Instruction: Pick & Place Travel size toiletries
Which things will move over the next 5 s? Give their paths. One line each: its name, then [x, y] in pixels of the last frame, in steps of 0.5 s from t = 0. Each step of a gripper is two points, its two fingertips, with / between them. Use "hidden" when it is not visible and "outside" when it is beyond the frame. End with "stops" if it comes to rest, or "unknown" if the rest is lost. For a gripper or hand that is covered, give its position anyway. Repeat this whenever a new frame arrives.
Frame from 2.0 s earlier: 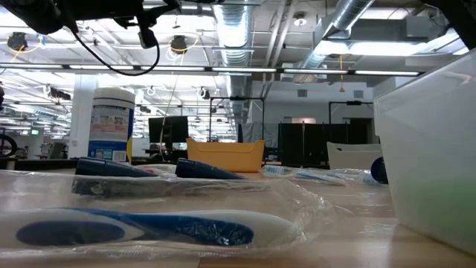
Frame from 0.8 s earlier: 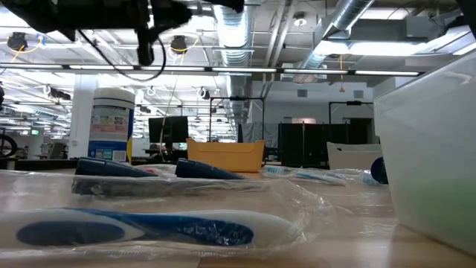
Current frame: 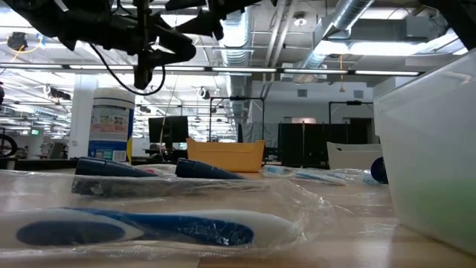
dark blue tube: [187, 51] [186, 48] [184, 49] [183, 53] [184, 56] [185, 58] [187, 60] [199, 67] [196, 61] [189, 52] [191, 44]
robot's left gripper: [190, 58]/[192, 43] [190, 55]/[191, 40] [189, 55]/[190, 40] [188, 58]/[190, 42] [189, 62]/[190, 47] [190, 69]/[192, 54] [190, 69]/[192, 55] [190, 69]/[193, 49] [190, 74]/[194, 55] [195, 39]/[196, 33] [195, 42]/[195, 41]
robot's right gripper: [170, 8]/[179, 30] [164, 12]/[174, 32] [169, 27]/[179, 44] [177, 40]/[189, 56] [183, 50]/[197, 67] [187, 55]/[194, 65] [188, 57]/[188, 57] [200, 62]/[200, 62] [202, 62]/[202, 62] [192, 45]/[192, 45] [196, 38]/[196, 38]

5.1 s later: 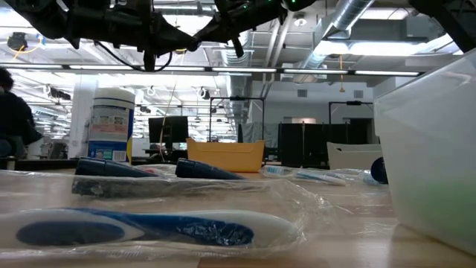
dark blue tube: [191, 42] [186, 32] [184, 26] [182, 22] [181, 20] [209, 45] [289, 97] [340, 102] [364, 118] [375, 144] hidden
robot's left gripper: [195, 41]/[195, 41] [194, 37]/[194, 37] [192, 28]/[192, 28] [192, 32]/[192, 32] [187, 33]/[187, 33] [188, 29]/[189, 27] [167, 2]/outside [161, 4]/outside [162, 7]/[163, 1] [166, 46]/[167, 37] [149, 84]/[145, 59]
robot's right gripper: [197, 36]/[197, 36] [185, 25]/[185, 25] [186, 20]/[186, 20] [182, 14]/[182, 14] [177, 5]/[177, 5] [207, 33]/[207, 33] [289, 95]/[289, 95] [332, 95]/[332, 95] [354, 122]/[354, 122] [371, 144]/[371, 144] [361, 137]/[370, 132]

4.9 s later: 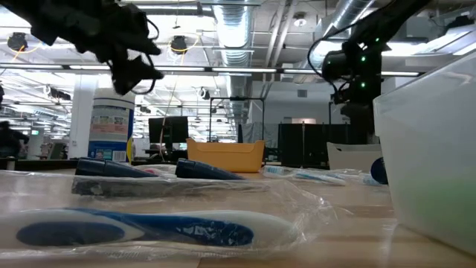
robot's left gripper: [162, 76]/[159, 54] [3, 109]/outside outside outside outside outside outside outside outside outside outside
robot's right gripper: [362, 140]/[370, 134] [348, 125]/[359, 121] [342, 123]/[353, 120] [340, 123]/[352, 120] stops

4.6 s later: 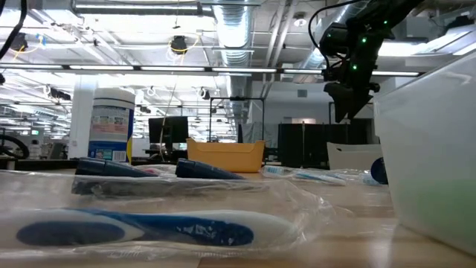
dark blue tube: hidden hidden hidden hidden hidden hidden [229, 29] [241, 23] [239, 23] [259, 42] [340, 100]
robot's left gripper: outside outside outside [52, 135]/[69, 125] [179, 70]/[185, 58] [210, 46]/[211, 34] [226, 28]/[225, 15] [232, 27]/[232, 15] [233, 27]/[233, 13] [237, 41]/[239, 16] [235, 56]/[238, 33]
robot's right gripper: [338, 122]/[349, 119] [338, 122]/[349, 119] [338, 122]/[349, 119] [329, 120]/[340, 121] [283, 79]/[290, 93] [254, 30]/[258, 41] [251, 20]/[255, 30] [252, 23]/[255, 29] [256, 30]/[256, 30] [274, 46]/[274, 46] [352, 95]/[352, 95]

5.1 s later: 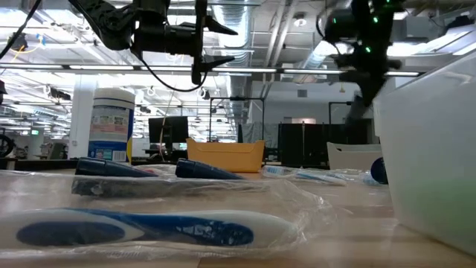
dark blue tube: [208, 170] [208, 170] [208, 170] [208, 170] [208, 170] [208, 170] [210, 170] [217, 162] [227, 149] [239, 64] [243, 55]
robot's left gripper: [235, 56]/[238, 34] [239, 55]/[239, 30] [215, 54]/[199, 18] [191, 91]/[179, 60] [197, 126]/[192, 115] [194, 162]/[188, 160] [193, 178]/[189, 180] [197, 174]/[196, 176] [208, 149]/[209, 148] [217, 69]/[221, 66] [224, 56]/[229, 52]
robot's right gripper: [366, 104]/[366, 104] [384, 127]/[386, 126] [370, 132]/[384, 127] [357, 129]/[370, 125] [350, 127]/[364, 124] [347, 125]/[362, 123] [346, 123]/[361, 122] [346, 122]/[360, 121] [324, 109]/[336, 116] [265, 37]/[276, 68] [262, 36]/[273, 66]

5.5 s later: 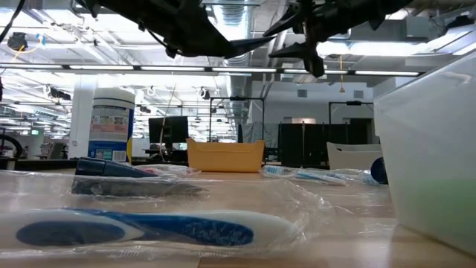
dark blue tube: [247, 46] [259, 59] [287, 89] [335, 121] [364, 141] hidden hidden hidden hidden hidden hidden
dark blue tube: [114, 169] [114, 169] [114, 169] [114, 169] [114, 169] [114, 169] [114, 169] [121, 169] [138, 158] [188, 101] [219, 66]
robot's left gripper: [226, 54]/[231, 49] [227, 54]/[233, 49] [216, 78]/[226, 67] [210, 89]/[217, 78] [191, 107]/[193, 91] [161, 101]/[147, 78] [125, 127]/[106, 99] [111, 192]/[100, 187] [129, 187]/[129, 185] [177, 132]/[181, 125] [208, 63]/[214, 55]
robot's right gripper: [264, 37]/[269, 56] [266, 47]/[266, 47] [297, 74]/[297, 74] [360, 114]/[360, 114] [355, 129]/[356, 129] [343, 121]/[355, 112] [345, 113]/[360, 106] [343, 111]/[358, 106] [337, 110]/[351, 106] [292, 70]/[305, 89] [267, 35]/[277, 65]

